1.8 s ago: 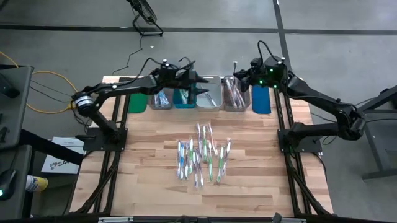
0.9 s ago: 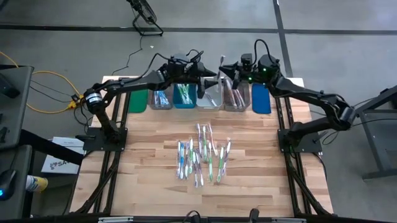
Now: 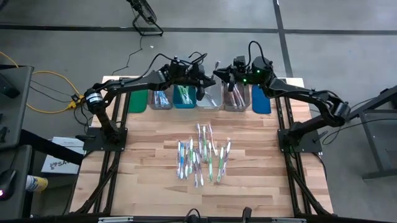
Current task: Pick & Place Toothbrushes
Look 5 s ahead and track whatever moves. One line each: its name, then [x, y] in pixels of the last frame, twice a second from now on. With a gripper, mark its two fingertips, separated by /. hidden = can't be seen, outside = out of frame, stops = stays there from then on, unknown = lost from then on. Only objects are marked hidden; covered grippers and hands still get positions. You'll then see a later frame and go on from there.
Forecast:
wrapped gray toothbrush: [212, 77] [209, 81] [207, 85] [206, 88] stops
robot's left gripper: [216, 83]/[216, 84] [210, 82]/[210, 83] [205, 82]/[205, 83] [206, 83]/[206, 83] [207, 85]/[207, 86] [207, 83]/[204, 85] [206, 81]/[203, 85] [200, 90]/[200, 90] [196, 90]/[196, 90] [181, 100]/[181, 100] [165, 115]/[165, 115]
robot's right gripper: [214, 70]/[214, 70] [224, 73]/[226, 69] [237, 71]/[239, 68] [239, 70]/[243, 68] [240, 69]/[244, 67] [240, 71]/[244, 69] [240, 78]/[244, 76] [246, 89]/[250, 87] [243, 101]/[249, 100] [239, 112]/[245, 113] [226, 132]/[234, 135]

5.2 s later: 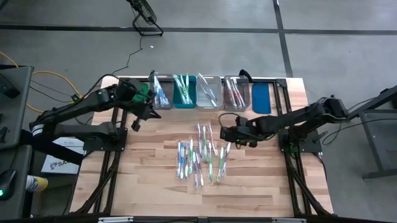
wrapped gray toothbrush: [226, 158] [226, 158] [226, 158] [226, 158] [226, 158] [226, 158] [228, 158] [227, 151] [222, 123] [216, 94] [214, 92]
robot's left gripper: [161, 117]/[161, 117] [153, 116]/[153, 116] [152, 115]/[152, 115] [152, 115]/[152, 115] [152, 116]/[152, 116] [152, 116]/[152, 116] [151, 117]/[151, 117] [154, 115]/[154, 115] [163, 115]/[163, 116] [165, 111]/[165, 111] [169, 101]/[169, 102]
robot's right gripper: [224, 138]/[232, 140] [222, 139]/[230, 142] [225, 142]/[234, 144] [226, 144]/[235, 145] [226, 139]/[235, 141] [228, 142]/[235, 143] [231, 144]/[232, 144] [230, 134]/[230, 134] [217, 102]/[217, 102] [214, 74]/[214, 73] [210, 70]/[210, 70]

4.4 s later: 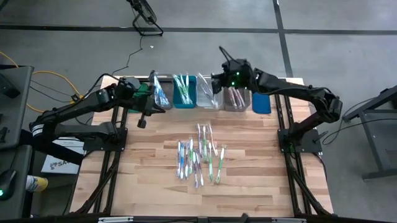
wrapped gray toothbrush: [216, 94] [214, 93] [212, 91] stops
robot's left gripper: [165, 112]/[165, 112] [169, 103]/[169, 103] [169, 99]/[169, 100] [169, 99]/[169, 99] [169, 99]/[169, 99] [169, 100]/[169, 100] [168, 103]/[168, 104] [166, 110]/[166, 111] [161, 113]/[161, 113] [156, 114]/[156, 114] [153, 115]/[153, 115]
robot's right gripper: [213, 77]/[213, 77] [212, 69]/[212, 69] [207, 72]/[207, 72] [205, 78]/[205, 78] [204, 78]/[206, 76] [209, 93]/[213, 91] [218, 105]/[224, 102] [220, 130]/[227, 128] [221, 148]/[229, 148] [220, 161]/[228, 161] [218, 166]/[225, 166]

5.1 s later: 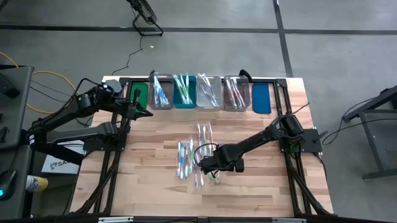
wrapped green toothbrush: [220, 164] [222, 165] [224, 165] [235, 135] [227, 97] [211, 75] [201, 72] [191, 78] [190, 80] [192, 81] [179, 76]
robot's left gripper: [153, 115]/[153, 115] [153, 115]/[153, 116] [154, 114]/[154, 115] [172, 113]/[170, 117] [190, 93]/[188, 103] [190, 80]/[190, 88] [188, 72]/[189, 81] [188, 72]/[189, 80] [189, 75]/[189, 77] [188, 74]/[189, 76] [179, 70]/[180, 71]
robot's right gripper: [218, 166]/[225, 167] [219, 169]/[224, 170] [227, 170]/[227, 170] [239, 138]/[239, 138] [237, 99]/[237, 99] [216, 80]/[216, 80] [204, 77]/[204, 77] [192, 84]/[192, 84] [192, 83]/[192, 83] [197, 83]/[198, 80] [218, 76]/[222, 69]

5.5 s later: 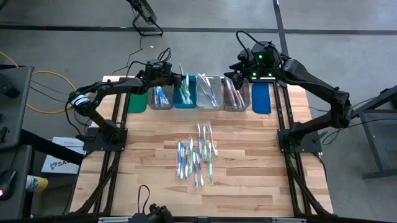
wrapped pink toothbrush: [213, 139] [213, 139] [213, 139] [213, 139] [213, 139] [213, 139] [213, 139] [213, 139] [214, 139] [216, 138] [221, 131]
robot's left gripper: [185, 76]/[186, 77] [187, 83]/[188, 83] [183, 85]/[189, 86] [182, 78]/[186, 82] [178, 73]/[179, 83] [169, 84]/[168, 95] [162, 85]/[161, 96] [161, 87]/[160, 98] stops
robot's right gripper: [224, 74]/[229, 68] [227, 76]/[232, 70] [227, 75]/[233, 70] [230, 82]/[237, 78] [227, 92]/[234, 92] [219, 111]/[228, 112] [213, 127]/[221, 127] [210, 135]/[218, 133] [211, 135]/[218, 134] [214, 134]/[215, 134] [221, 125]/[222, 125]

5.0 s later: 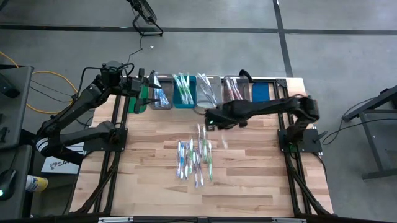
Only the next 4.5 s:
wrapped pink toothbrush: [221, 131] [231, 100] [233, 93] stops
robot's right gripper: [221, 125]/[222, 125] [233, 90]/[233, 90] [235, 79]/[235, 79] [234, 83]/[234, 83] [236, 88]/[236, 88] [234, 90]/[237, 90] [232, 89]/[239, 89] [222, 109]/[228, 108] [216, 127]/[223, 125] [212, 152]/[219, 150]

